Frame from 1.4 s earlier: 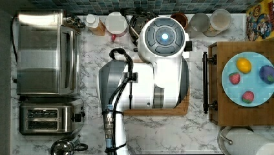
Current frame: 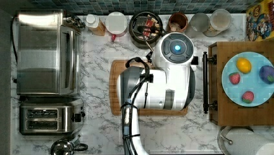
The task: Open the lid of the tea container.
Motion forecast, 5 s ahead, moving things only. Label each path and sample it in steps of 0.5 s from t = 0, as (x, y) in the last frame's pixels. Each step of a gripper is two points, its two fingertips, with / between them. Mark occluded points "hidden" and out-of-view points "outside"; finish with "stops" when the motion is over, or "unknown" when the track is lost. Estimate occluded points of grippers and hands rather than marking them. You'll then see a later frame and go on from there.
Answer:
gripper: (161, 71)/(158, 68) (174, 83)/(165, 72) (178, 91)/(166, 74) (180, 89)/(168, 73) (183, 90)/(173, 74) (181, 96)/(171, 81) (178, 98)/(169, 83) (177, 98)/(169, 83) (173, 92)/(168, 84) (173, 91)/(168, 83) (172, 89)/(167, 82)

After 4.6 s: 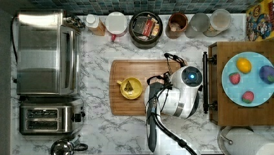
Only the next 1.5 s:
round wooden tea container lid: (161, 84) (159, 82) (155, 79) hidden
gripper: (173, 91)/(168, 83) (171, 89)/(166, 82) (165, 87)/(159, 80) (159, 84)/(152, 77)

